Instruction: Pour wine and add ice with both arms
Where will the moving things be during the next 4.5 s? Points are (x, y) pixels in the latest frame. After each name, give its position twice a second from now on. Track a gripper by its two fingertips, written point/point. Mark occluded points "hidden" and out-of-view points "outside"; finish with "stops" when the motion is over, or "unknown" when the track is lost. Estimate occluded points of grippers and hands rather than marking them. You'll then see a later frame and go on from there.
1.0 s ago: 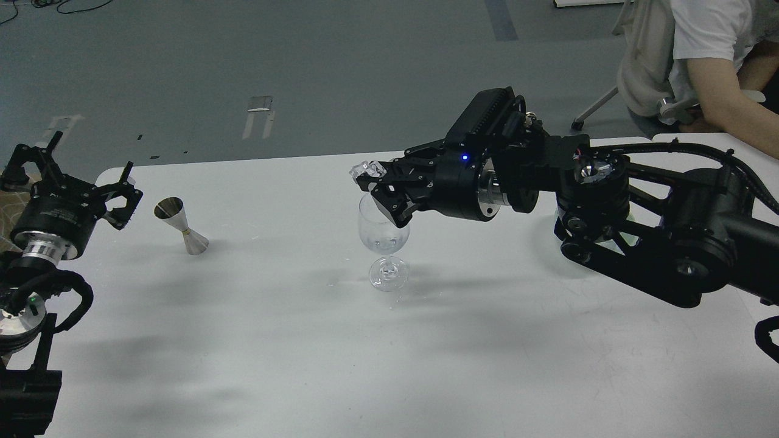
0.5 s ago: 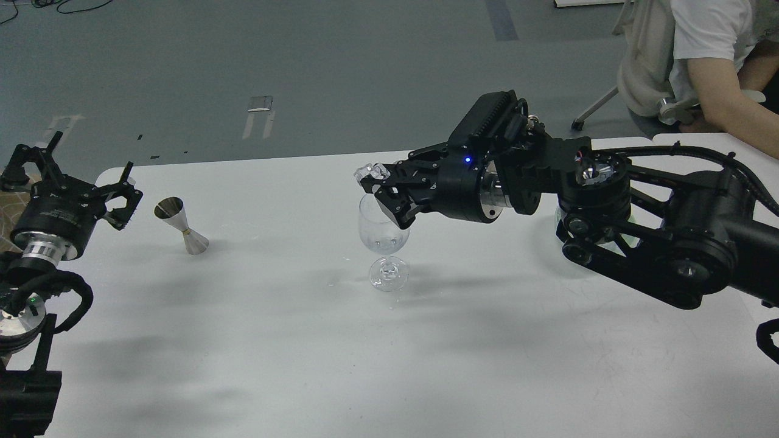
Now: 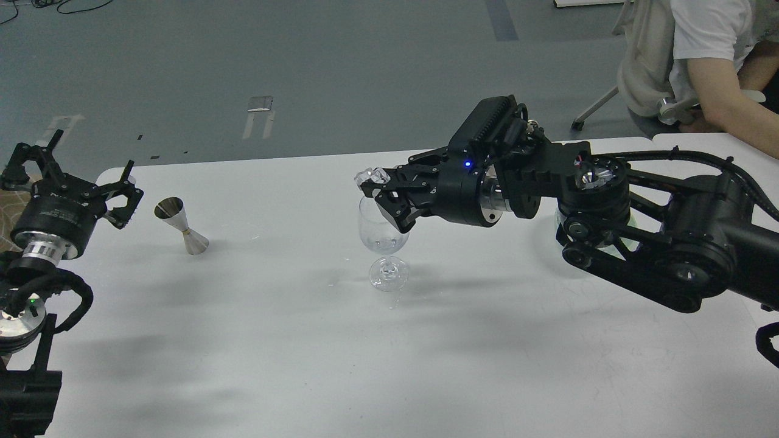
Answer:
clear ice cube: (371, 179) (370, 179) (371, 181) (371, 181) (371, 183) (382, 235) stops
robot's left gripper: (59, 133)/(125, 160) (59, 133)/(125, 160) (59, 133)/(125, 161) (60, 133)/(125, 160) (58, 131)/(124, 159) (58, 131)/(124, 159) (60, 133)/(126, 160) (55, 118)/(122, 150) (56, 96)/(124, 130) (56, 57)/(121, 96)
robot's right gripper: (365, 196)/(377, 182) (360, 204)/(386, 174) (361, 213)/(396, 173) (369, 193)/(373, 188) (360, 213)/(395, 174) (360, 209)/(397, 170) (355, 58)/(403, 42) outside outside outside/(618, 35)

